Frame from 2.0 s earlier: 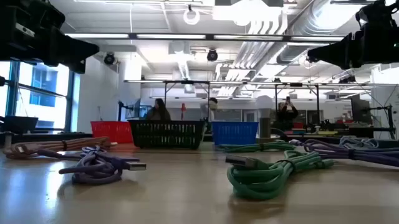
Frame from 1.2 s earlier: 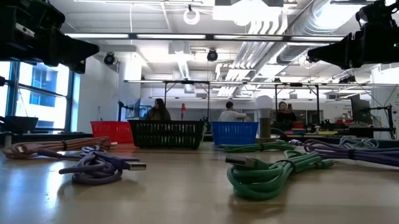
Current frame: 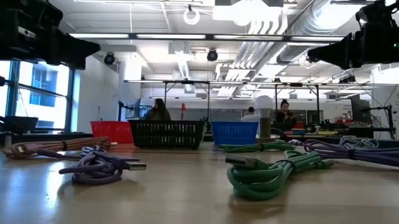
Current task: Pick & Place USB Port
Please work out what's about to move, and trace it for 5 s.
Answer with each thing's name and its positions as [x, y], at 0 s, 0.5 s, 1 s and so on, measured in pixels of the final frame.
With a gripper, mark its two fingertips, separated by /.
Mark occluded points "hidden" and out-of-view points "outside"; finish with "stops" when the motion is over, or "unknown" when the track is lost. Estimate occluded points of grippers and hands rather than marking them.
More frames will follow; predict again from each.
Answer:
purple USB cable: [351, 154] [351, 154] [351, 154] [351, 154] [351, 154] [351, 154] [351, 154] [351, 154] [347, 150] [329, 130] [223, 41]
robot's left gripper: [98, 51]/[98, 51] [97, 42]/[97, 42] [100, 52]/[100, 52] [102, 29]/[95, 20] [103, 27]/[94, 17] [103, 40]/[95, 31] [102, 40]/[93, 30] [99, 44]/[89, 34] [99, 45]/[89, 35] [98, 35]/[86, 25] outside
robot's right gripper: [307, 54]/[307, 54] [307, 50]/[307, 50] [307, 53]/[307, 54] [303, 40]/[302, 43] [299, 49]/[294, 56] [339, 59]/[326, 75] [345, 78]/[339, 85] [346, 131]/[351, 131] [346, 165]/[349, 159] [322, 141]/[322, 141] [198, 23]/[198, 23]

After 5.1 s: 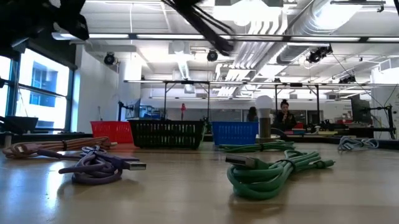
purple USB cable: [197, 20] [173, 22] [173, 20] [166, 21] [150, 46] [148, 74] [159, 95] [160, 106] [159, 108] [157, 113] [162, 121]
black plastic basket: [167, 134] [167, 134] [167, 134] [167, 134] [167, 134] [167, 134] [167, 134] [166, 134] [163, 134] [157, 134] [155, 134]
robot's left gripper: outside outside outside outside outside [148, 33]/[148, 34] [168, 69]/[168, 70] [168, 88]/[167, 89] [166, 89]/[166, 90] [162, 95]/[161, 95] [166, 90]/[163, 92]
robot's right gripper: [178, 6]/[179, 6] outside outside outside outside outside outside outside stops

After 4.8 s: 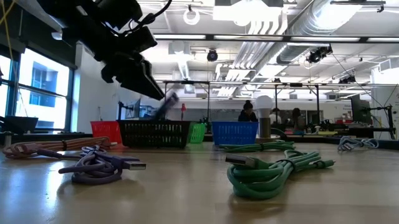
purple USB cable: [158, 116] [168, 128] stops
green USB cable: [257, 147] [257, 147] [257, 147] [257, 147] [260, 147] [250, 125] [224, 80] hidden hidden hidden [213, 7]
robot's left gripper: [163, 94]/[160, 96] [171, 67]/[166, 66] outside outside outside [130, 12]/[123, 5] [153, 25]/[146, 20] outside outside outside outside
robot's right gripper: outside [250, 15]/[249, 16] [259, 79]/[255, 78] [255, 133]/[251, 132] [261, 151]/[258, 148] [252, 143]/[251, 143] [220, 52]/[220, 52] outside outside outside outside

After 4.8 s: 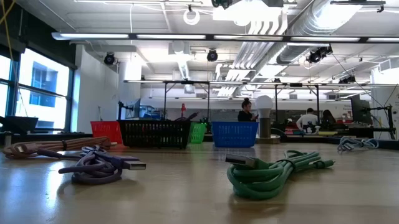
green USB cable: [221, 2] [201, 15] [181, 27] [176, 57] [180, 98] [180, 107] [183, 107] [188, 114] [195, 122] stops
robot's left gripper: outside outside [183, 4]/[183, 4] [180, 42]/[180, 42] [186, 90]/[186, 91] [185, 95]/[185, 95] [187, 96]/[187, 96] [184, 95]/[185, 98] [175, 89]/[177, 94] [174, 43]/[175, 47] outside
robot's right gripper: outside outside outside outside outside outside outside outside outside outside [287, 34]/[286, 34]

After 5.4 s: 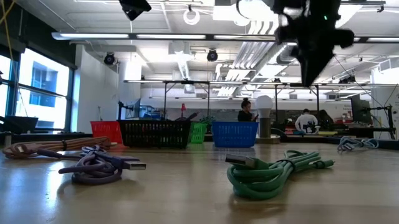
light blue USB cable: [358, 144] [358, 144] [360, 144] [361, 144] [361, 144] [358, 143] [317, 129] [267, 112] [218, 94] [229, 112] [251, 123]
blue plastic basket: [235, 134] [235, 134] [235, 134] [235, 134] [235, 134] [235, 134] [235, 134] [235, 134] [235, 134] [235, 134] [257, 134]
robot's left gripper: [149, 9]/outside [142, 31]/[136, 22] [143, 43]/[138, 35] [142, 43]/[137, 35] [142, 44]/[136, 35] [137, 46]/[132, 38] [136, 46]/[131, 38] [136, 47]/[130, 38] [126, 48]/[120, 40] stops
robot's right gripper: [307, 88]/[305, 88] [335, 118]/[333, 118] [344, 130]/[341, 130] [355, 147]/[351, 147] [352, 149]/[349, 148] [350, 149]/[349, 149] [314, 129]/[314, 129] [235, 61]/[235, 61] [205, 56]/[205, 56] [217, 80]/[217, 80] [233, 91]/[234, 92]

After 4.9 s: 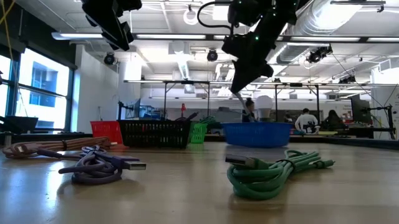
light blue USB cable: [249, 121] [257, 134] stops
robot's left gripper: [126, 48]/[120, 39] [124, 49]/[118, 40] [121, 46]/[114, 37] outside outside outside outside outside outside outside outside
robot's right gripper: [233, 91]/[233, 91] [244, 96]/[248, 95] [221, 52]/[217, 59] outside [380, 36]/[376, 40] outside outside outside outside outside [385, 92]/[384, 92]

